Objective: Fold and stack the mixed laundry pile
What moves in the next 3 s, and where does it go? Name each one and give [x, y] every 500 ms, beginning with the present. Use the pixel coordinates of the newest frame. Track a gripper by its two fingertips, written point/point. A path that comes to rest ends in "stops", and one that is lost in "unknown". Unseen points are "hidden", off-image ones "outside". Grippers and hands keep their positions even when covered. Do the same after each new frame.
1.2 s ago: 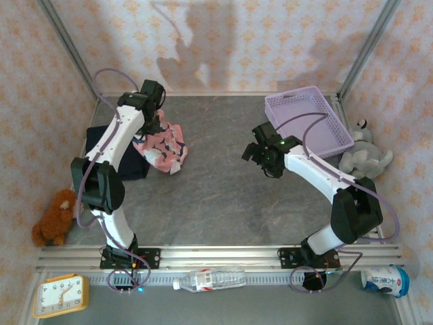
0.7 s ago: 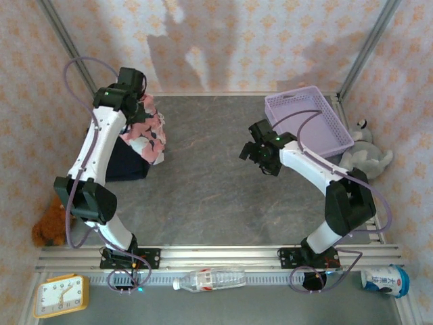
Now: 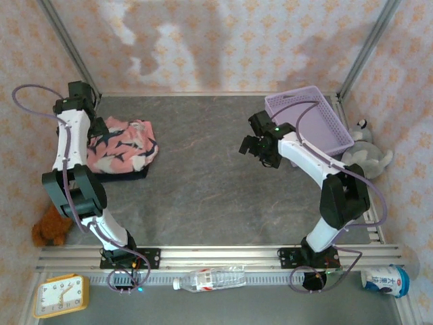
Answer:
robot's left gripper: [70, 142]/[97, 134] [85, 147]/[111, 136] [115, 162]/[139, 153] [120, 157]/[143, 151] [120, 157]/[143, 150] [122, 155]/[146, 150] [123, 153]/[147, 147]
robot's right gripper: [247, 152]/[269, 161] [263, 152]/[286, 162] [287, 158]/[311, 161] [293, 149]/[315, 154] stops

